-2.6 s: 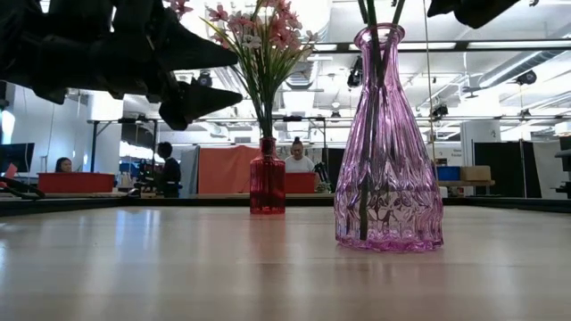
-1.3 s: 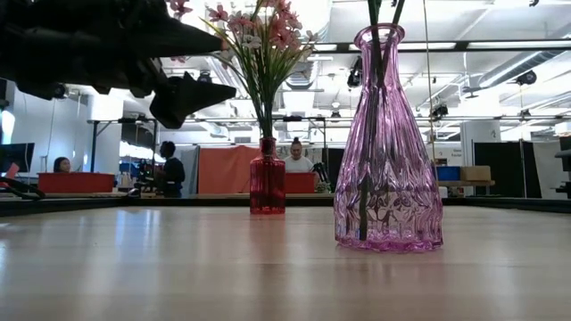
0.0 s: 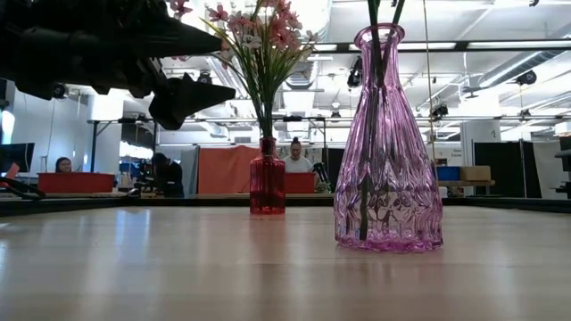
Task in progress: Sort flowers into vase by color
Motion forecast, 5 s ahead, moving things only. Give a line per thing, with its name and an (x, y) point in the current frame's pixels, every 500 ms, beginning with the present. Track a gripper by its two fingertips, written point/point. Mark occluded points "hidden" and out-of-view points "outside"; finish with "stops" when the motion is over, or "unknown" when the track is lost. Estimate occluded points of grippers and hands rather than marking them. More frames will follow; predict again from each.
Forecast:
purple ribbed glass vase: (386, 150) (373, 149) (360, 149) (333, 149) (302, 149) (272, 150) stops
flowers with long dark green stems: (379, 71) (365, 71) (352, 71) (326, 71) (298, 71) (270, 71) stops
robot's left gripper: (233, 92)/(221, 48) (234, 90)/(221, 46) (239, 80)/(229, 36) (237, 76)/(221, 29) (227, 91)/(213, 46) (243, 122)/(230, 83) (238, 131)/(229, 81) (252, 143)/(262, 96) (264, 139)/(284, 97) (268, 136)/(287, 101) (273, 134)/(294, 104)

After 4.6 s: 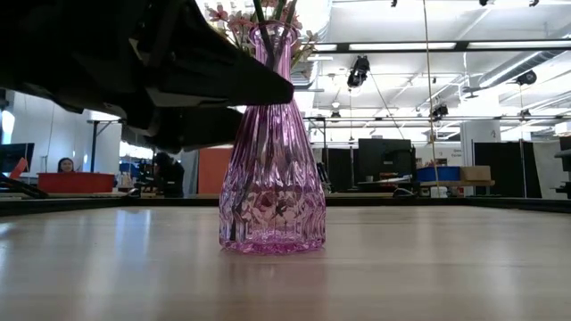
robot's left gripper: (271, 130)/(290, 97) (274, 134)/(294, 106) (277, 130)/(294, 106) (277, 130)/(294, 105) (277, 129)/(294, 104) (277, 130)/(294, 105) (276, 133)/(293, 110) (276, 133)/(293, 111) (275, 133)/(293, 111) (276, 133)/(293, 109) (276, 132)/(295, 103)

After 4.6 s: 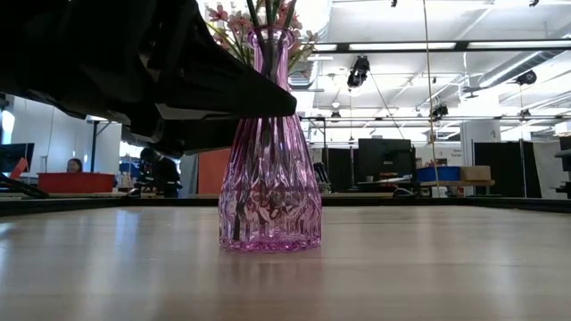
robot's left gripper: (276, 133)/(293, 109) (277, 127)/(297, 94) (272, 94)/(291, 48) (198, 67)/(182, 24) outside (149, 41)/(148, 41) (164, 79)/(164, 79) (154, 78)/(154, 78) (140, 61)/(140, 61) (131, 70)/(131, 70) (133, 74)/(133, 74)
robot's right gripper: outside outside outside outside outside outside outside outside outside (486, 7)/(485, 7) (484, 33)/(484, 33)

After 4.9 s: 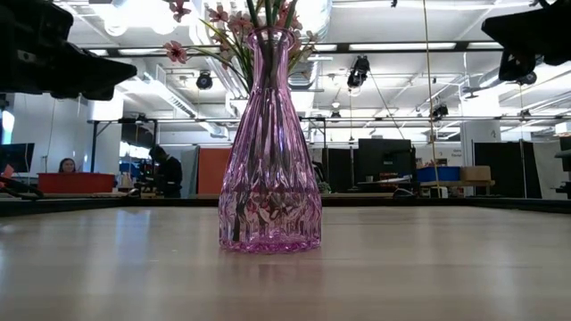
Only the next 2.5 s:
robot's left gripper: (133, 73)/(133, 73) (134, 78)/(134, 78) (135, 84)/(135, 84) (136, 90)/(136, 90) (136, 96)/(136, 96) (136, 103)/(136, 103)

